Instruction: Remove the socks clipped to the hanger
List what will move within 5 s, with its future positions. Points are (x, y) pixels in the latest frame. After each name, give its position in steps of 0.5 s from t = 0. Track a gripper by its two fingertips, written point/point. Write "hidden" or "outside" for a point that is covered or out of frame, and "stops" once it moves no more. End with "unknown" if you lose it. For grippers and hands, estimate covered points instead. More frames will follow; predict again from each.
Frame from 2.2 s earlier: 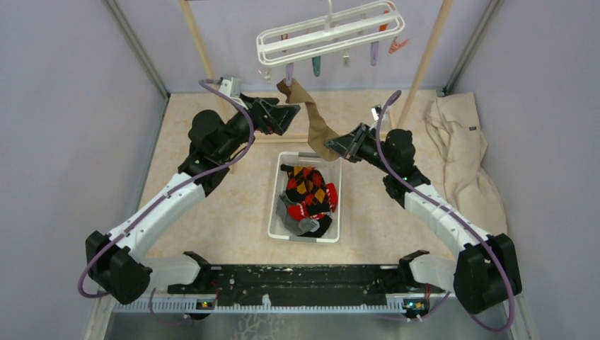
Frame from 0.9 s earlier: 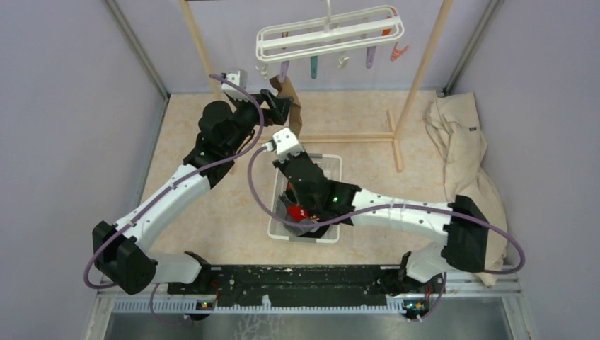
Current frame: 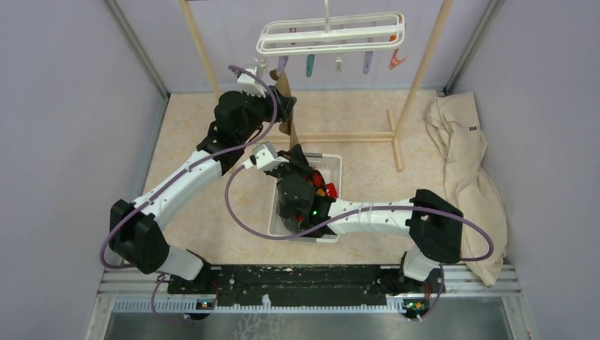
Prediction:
brown sock: (288, 107) (284, 112) (288, 112) (284, 90) (287, 101) (286, 92) (279, 87) (288, 82) (294, 94) (297, 101) (303, 103)
purple clothes peg: (281, 66) (279, 67) (282, 70) (279, 66) (277, 63) (277, 56) (277, 58) (279, 58) (288, 69) (294, 77) (297, 80)
robot's left gripper: (278, 95)/(294, 97) (275, 93)/(284, 95) (284, 100)/(287, 103) (288, 108)/(289, 109) (278, 109)/(284, 112) (252, 117)/(267, 118) (247, 128)/(264, 126) (247, 129)/(264, 128) (254, 122)/(270, 123) (259, 98)/(274, 104) (258, 104)/(271, 110)
robot's right gripper: (296, 144)/(297, 144) (307, 143)/(307, 143) (312, 139)/(312, 138) (310, 135)/(333, 125) (300, 127)/(321, 118) (284, 117)/(306, 106) (274, 102)/(297, 95) (292, 82)/(292, 82) (296, 92)/(297, 92) (298, 97)/(298, 97) (306, 97)/(306, 97)

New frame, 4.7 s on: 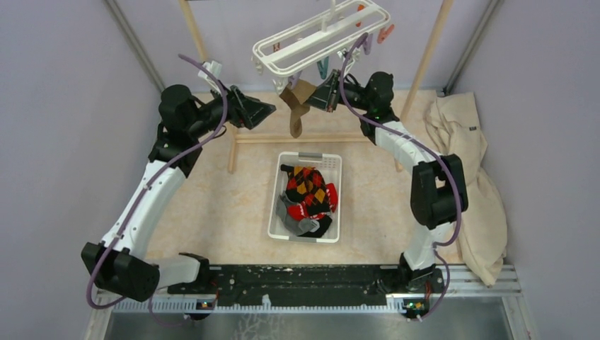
brown sock: (297, 103) (306, 103) (310, 103) (310, 106) (308, 110) (306, 114) (306, 118) (306, 118) (304, 118) (300, 118) (299, 116)
white clip hanger: (322, 37) (325, 37) stops
robot's left gripper: (259, 100)/(274, 106) (261, 103)/(271, 110) (291, 99)/(303, 107) (283, 78)/(300, 85) (272, 74)/(289, 79) (279, 69)/(293, 76) (285, 68)/(297, 75) (289, 71)/(299, 77) (293, 71)/(301, 76) (296, 67)/(306, 74) (292, 64)/(301, 70)
robot's right gripper: (299, 98)/(299, 98) (309, 97)/(309, 97) (313, 99)/(313, 99) (312, 102)/(312, 102) (310, 102)/(310, 102) (309, 103)/(309, 103) (309, 105)/(309, 105) (309, 106)/(309, 106) (307, 108)/(307, 108) (299, 115)/(299, 115) (299, 117)/(299, 117)

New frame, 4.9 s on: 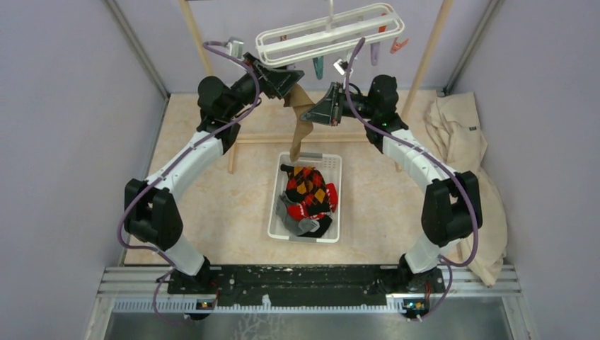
brown sock: (299, 116) (299, 116) (298, 114) (298, 115) (299, 118) (299, 118) (305, 136) (307, 162) (306, 181) (304, 193) (304, 194)
robot's left gripper: (293, 64)/(302, 71) (293, 65)/(299, 69) (293, 64)/(296, 66) (292, 64)/(295, 65) (290, 62)/(297, 67) (291, 63)/(294, 65) (292, 63)/(294, 65) (290, 69)/(297, 73) (286, 87)/(295, 92) (280, 113)/(289, 118) (274, 139)/(282, 144)
robot's right gripper: (299, 117)/(299, 117) (300, 117)/(300, 117) (300, 118)/(300, 118) (300, 119)/(300, 119) (301, 122)/(301, 122) (301, 122)/(301, 122) (305, 128)/(305, 128) (308, 154)/(308, 154) (303, 169)/(303, 169) (307, 187)/(309, 186) (307, 196)/(319, 190)

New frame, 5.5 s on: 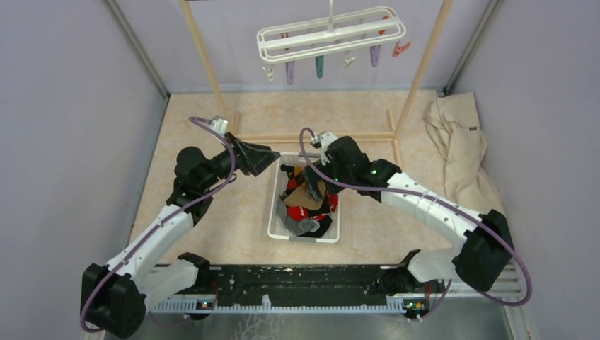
brown sock: (304, 195) (305, 194) (304, 196) (305, 195) (307, 193) (308, 191) (308, 190) (301, 193) (316, 189) (327, 186) (326, 186)
white basket with socks: (306, 197) (306, 197) (306, 197) (306, 197) (306, 197) (306, 197) (306, 197) (293, 200) (307, 191) (316, 184) (316, 184)
robot's left gripper: (270, 148)/(279, 153) (269, 150)/(278, 156) (269, 154)/(278, 158) (266, 159)/(276, 162) (259, 165)/(271, 167) (256, 171)/(268, 172) (256, 172)/(269, 174) (257, 173)/(270, 175) (257, 175)/(270, 176) (248, 170)/(265, 168) (233, 164)/(256, 161)
robot's right gripper: (309, 193)/(331, 179) (307, 186)/(329, 173) (302, 204)/(322, 192) (300, 196)/(321, 183) (296, 171)/(312, 154) (297, 163)/(309, 144) (298, 164)/(306, 153) (311, 163)/(314, 160) (339, 172)/(341, 171) (357, 174)/(359, 174) (347, 164)/(373, 165)

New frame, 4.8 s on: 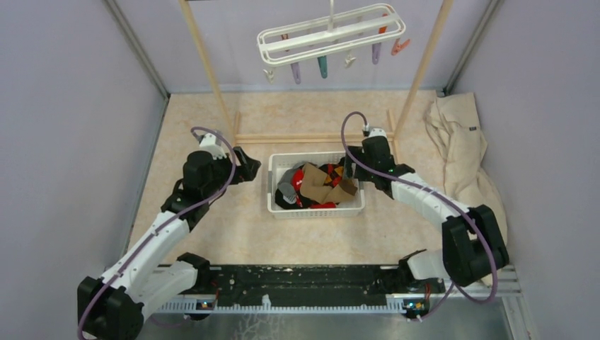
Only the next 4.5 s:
robot's left gripper: (237, 165)/(259, 162) (229, 165)/(251, 162) (216, 173)/(241, 170) (206, 171)/(230, 169) (204, 163)/(229, 162) (203, 174)/(228, 173) (203, 158)/(228, 157) stops
robot's right gripper: (345, 170)/(367, 171) (363, 168)/(390, 171) (388, 174)/(415, 182) (412, 165)/(439, 179) (400, 165)/(428, 175) (391, 168)/(419, 172) stops

